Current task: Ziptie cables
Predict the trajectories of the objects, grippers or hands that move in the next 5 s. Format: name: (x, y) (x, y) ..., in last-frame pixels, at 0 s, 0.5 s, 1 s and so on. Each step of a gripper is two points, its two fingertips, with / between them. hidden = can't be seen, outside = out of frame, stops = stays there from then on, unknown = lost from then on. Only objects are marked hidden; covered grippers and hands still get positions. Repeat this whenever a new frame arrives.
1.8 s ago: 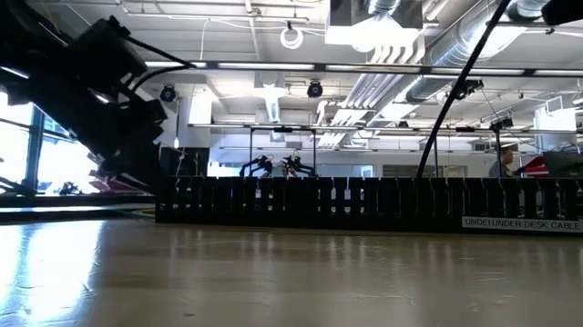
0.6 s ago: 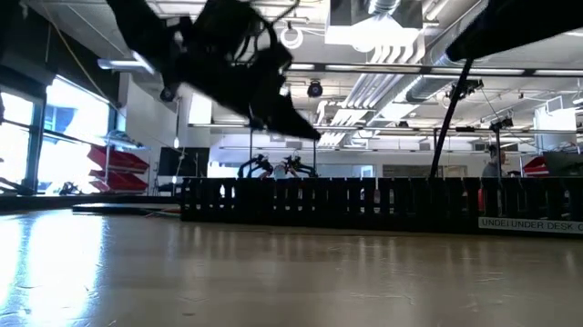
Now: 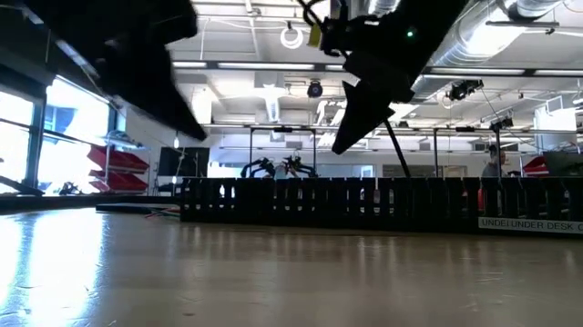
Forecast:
black slotted cable tray: (410, 205) (389, 205) (381, 205) stops
long black tray cover: (205, 209) hidden hidden hidden hidden hidden (348, 145) (388, 66) (398, 46) (371, 102) (357, 134)
black zip tie: (394, 144) (366, 129) (354, 138) (350, 157) (353, 159) (363, 156) (393, 147) (415, 123) (430, 120) (451, 136) (464, 145)
bundle of cables: (408, 211) (385, 211) (375, 211) stops
robot's left gripper: (209, 134)/(209, 134) (175, 61)/(175, 61) (165, 54)/(164, 53) (150, 101)/(150, 101) (157, 103)/(157, 103) (162, 90)/(162, 90) (164, 83)/(164, 83) outside outside (179, 47)/(179, 47) (178, 91)/(178, 91)
robot's right gripper: (337, 147)/(342, 144) (282, 157)/(284, 164) (236, 62)/(240, 68) (212, 191)/(222, 191) (228, 230)/(240, 225) (249, 233)/(258, 229) (298, 181)/(305, 179) (362, 58)/(367, 71) (382, 14)/(383, 43) (324, 120)/(329, 129) (324, 135)/(328, 143)

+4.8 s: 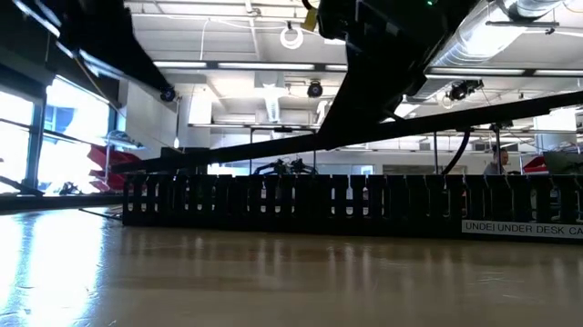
black slotted cable tray: (381, 205) (384, 205) (387, 205) (391, 205) (395, 205) stops
long black tray cover: (355, 135) (359, 131) (362, 127) (366, 125) (374, 134) (382, 143) (385, 144) (384, 139) (388, 146) (391, 156) (393, 165)
black zip tie: (463, 145) (467, 144) (471, 142) (476, 142) (485, 146) (494, 150) (498, 149) (498, 144) (488, 146) (458, 149) (429, 151)
bundle of cables: (375, 211) (380, 211) (384, 211) (389, 211) (393, 211) stops
robot's left gripper: (171, 85)/(171, 85) (186, 101)/(186, 101) (179, 121)/(179, 121) (192, 116)/(192, 116) (195, 126)/(195, 126) (201, 171)/(201, 171) (202, 180)/(202, 180) (218, 149)/(218, 149) (247, 144)/(238, 134) (252, 174)/(246, 169) (270, 154)/(265, 147)
robot's right gripper: (323, 140)/(327, 145) (333, 122)/(338, 136) (339, 141)/(344, 152) (334, 114)/(341, 128) (346, 143)/(352, 153) (352, 147)/(357, 157) (355, 148)/(360, 158) (351, 139)/(358, 153) (351, 143)/(358, 156) (355, 171)/(362, 178) (351, 176)/(358, 184)

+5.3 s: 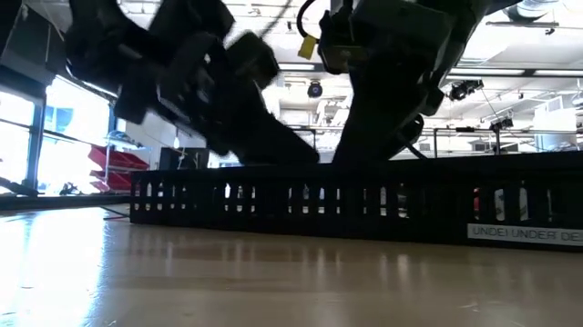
black slotted cable tray: (388, 206) (387, 206) (386, 206) (383, 207) (375, 207) (372, 207) (375, 208) (381, 209) (383, 209) (375, 209) (377, 207)
long black tray cover: (388, 168) (387, 169) (386, 169) (383, 169) (375, 168) (372, 168) (375, 167) (381, 172) (383, 172) (375, 174) (377, 176)
black zip tie: (417, 153) hidden hidden (433, 190) (436, 193) (429, 195) (422, 204) (412, 219) (408, 220) (399, 223) (417, 223)
bundle of cables: (388, 213) (387, 213) (386, 213) (383, 214) (375, 214) (372, 215) (375, 215) (381, 216) (383, 216) (375, 216) (377, 215)
robot's left gripper: (320, 162)/(318, 157) (325, 187)/(324, 184) (323, 190)/(323, 187) (327, 179)/(326, 176) (407, 116)/(407, 109) (434, 207)/(436, 204) (430, 215)/(432, 212) (430, 215)/(432, 213) (431, 214)/(433, 211) (428, 167)/(430, 163) (398, 216)/(398, 216)
robot's right gripper: (341, 179)/(349, 186) (338, 133)/(344, 153) (472, 36)/(453, 87) (506, 215)/(474, 214) (489, 220)/(469, 217) (485, 220)/(464, 217) (533, 129)/(487, 150) (524, 170)/(520, 172) (486, 49)/(483, 52) (526, 208)/(523, 208) (518, 194)/(515, 194)

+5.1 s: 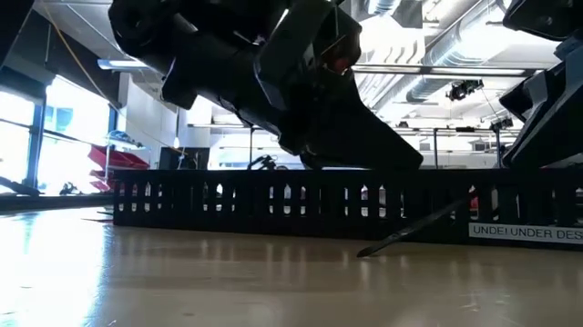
black slotted cable tray: (377, 206) (355, 203) (352, 203) (328, 202) (319, 201) (308, 200) (297, 200) (297, 199) (279, 198) stops
long black tray cover: (377, 176) (355, 178) (352, 178) (328, 179) (319, 180) (308, 180) (297, 180) (297, 182) (279, 183) stops
black zip tie: (421, 223) (405, 215) (408, 215) (386, 215) (377, 216) (370, 216) (364, 215) (349, 212) (305, 211) (295, 211) (295, 211)
bundle of cables: (377, 214) (357, 213) (352, 213) (330, 212) (319, 211) (308, 210) (297, 210) (301, 208) (289, 207) stops
robot's left gripper: (397, 223)/(397, 223) (296, 121)/(296, 121) (193, 194)/(193, 194) (192, 185)/(192, 185) (212, 143)/(212, 143) (212, 187)/(212, 187) (226, 149)/(226, 149) (222, 194)/(222, 194) (228, 152)/(228, 152) (215, 74)/(215, 74) (197, 104)/(197, 104)
robot's right gripper: (518, 198)/(516, 198) (483, 188)/(481, 187) (475, 185)/(473, 184) (446, 182)/(446, 181) (420, 140)/(420, 140) (427, 191)/(428, 191) (411, 176)/(411, 176) (388, 186)/(389, 186) (370, 158)/(371, 158) (445, 75)/(445, 76) (486, 65)/(484, 67)

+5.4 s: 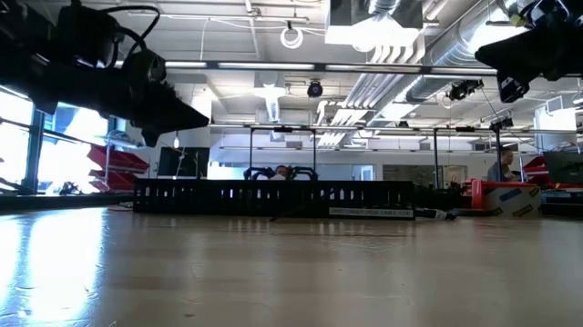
robot's left gripper: (210, 119)/(210, 119) (206, 111)/(206, 111) (172, 102)/(172, 102) (163, 106)/(163, 106) (160, 120)/(160, 120) (160, 111)/(160, 111) (155, 65)/(155, 65) (155, 66)/(155, 66) (156, 67)/(156, 67) (156, 79)/(156, 79) (143, 68)/(143, 68)
robot's right gripper: (479, 51)/(478, 53) (460, 77)/(460, 78) (451, 89)/(450, 90) (466, 82)/(464, 84) (441, 106)/(440, 108) (466, 64)/(465, 66) (481, 58)/(479, 60) (479, 62)/(477, 64) stops

